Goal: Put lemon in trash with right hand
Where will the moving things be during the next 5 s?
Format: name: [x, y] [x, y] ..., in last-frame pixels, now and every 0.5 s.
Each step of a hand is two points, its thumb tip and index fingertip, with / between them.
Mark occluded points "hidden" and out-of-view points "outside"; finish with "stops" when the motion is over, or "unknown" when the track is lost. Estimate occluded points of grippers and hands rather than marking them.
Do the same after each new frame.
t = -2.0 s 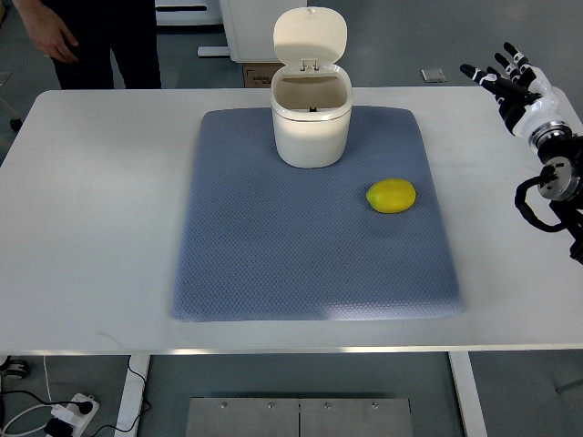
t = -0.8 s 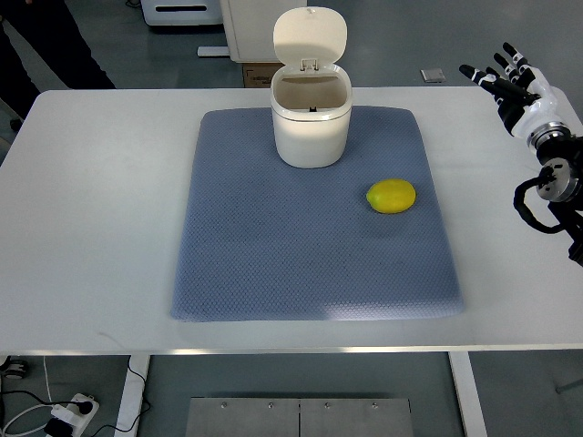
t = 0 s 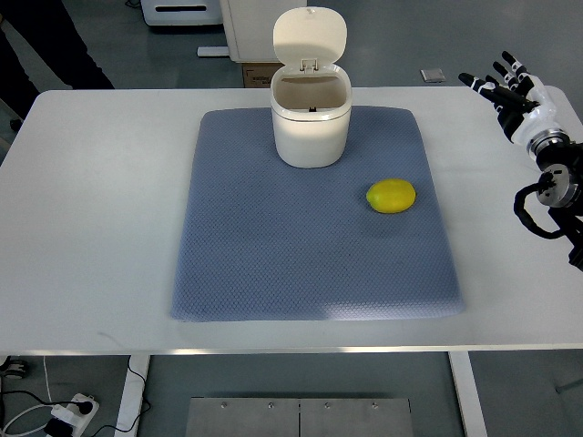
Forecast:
yellow lemon: [391, 196] [391, 196] [391, 196] [391, 196] [391, 196] [391, 196] [391, 196] [391, 196] [391, 196] [391, 197] [399, 173]
black and white robot hand: [460, 76]/[504, 53] [436, 97]/[477, 49] [421, 126]/[453, 62] [416, 168]/[435, 96] [411, 209]/[417, 129] [400, 225]/[397, 148] [398, 230]/[391, 154] [397, 226]/[385, 164] [389, 222]/[375, 169] [386, 218]/[372, 178] [393, 192]/[381, 156]

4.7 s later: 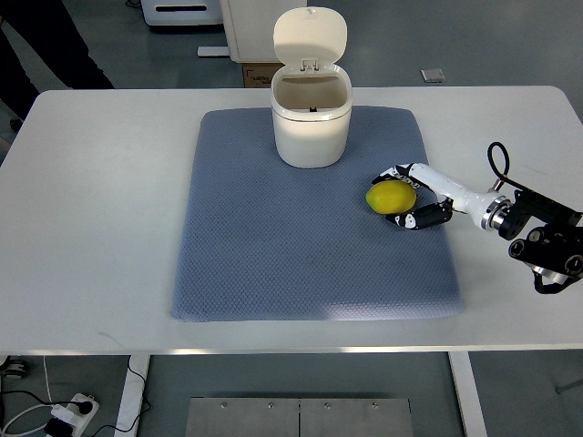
yellow lemon: [391, 198] [403, 160] [416, 123] [428, 86] [377, 78] [344, 67] [331, 69] [319, 69] [299, 110] hidden hidden
black and white robot hand: [386, 217]/[373, 182] [396, 180]/[386, 144] [406, 144]/[399, 106] [416, 107]/[412, 68] [366, 99]/[360, 62] [333, 88]/[328, 52] [320, 89]/[318, 53] [308, 89]/[308, 52] [312, 107]/[323, 30] [328, 110]/[334, 35] [373, 108]/[384, 34]

